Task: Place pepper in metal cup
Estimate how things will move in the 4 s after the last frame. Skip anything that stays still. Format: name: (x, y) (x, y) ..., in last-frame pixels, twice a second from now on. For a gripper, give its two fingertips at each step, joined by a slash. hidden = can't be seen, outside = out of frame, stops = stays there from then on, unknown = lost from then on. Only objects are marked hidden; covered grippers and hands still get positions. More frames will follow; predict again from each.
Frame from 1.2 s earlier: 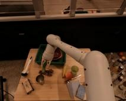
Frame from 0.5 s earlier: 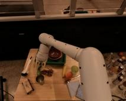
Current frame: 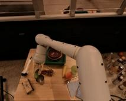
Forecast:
green pepper: (36, 74) (34, 77) (32, 81) (31, 82) (33, 81) (35, 80) (37, 79) (39, 79) (40, 80)
robot gripper: (34, 74)/(39, 74) (31, 77)/(36, 78) (28, 80)/(34, 81) (28, 81)/(34, 82) (30, 80)/(36, 81) (32, 79)/(38, 80) (34, 77)/(39, 79) (35, 77)/(41, 79) (35, 78)/(42, 79)

